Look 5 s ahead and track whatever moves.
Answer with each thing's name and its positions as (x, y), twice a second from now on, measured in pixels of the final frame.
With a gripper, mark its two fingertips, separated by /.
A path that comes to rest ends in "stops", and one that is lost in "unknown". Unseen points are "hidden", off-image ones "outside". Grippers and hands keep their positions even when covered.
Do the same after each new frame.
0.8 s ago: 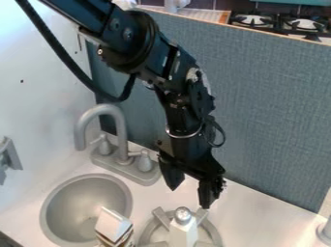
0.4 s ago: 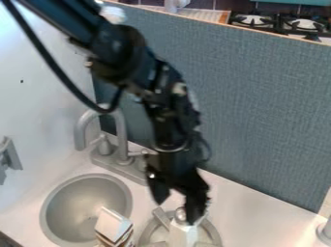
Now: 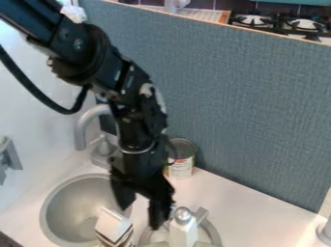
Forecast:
brown and white milk carton: (115, 233) (115, 233) (115, 233) (114, 233) (139, 207) (175, 185) (232, 201) (253, 212) (249, 219) (252, 222) (254, 225)
black robot gripper: (125, 209)/(155, 229) (107, 207)/(135, 228) (97, 209)/(123, 230) (96, 218)/(123, 237) (119, 192)/(146, 210) (153, 168)/(181, 185) (210, 183)/(238, 202) (233, 194)/(261, 213) (232, 200)/(259, 220) (236, 201)/(265, 221) (239, 201)/(271, 222)

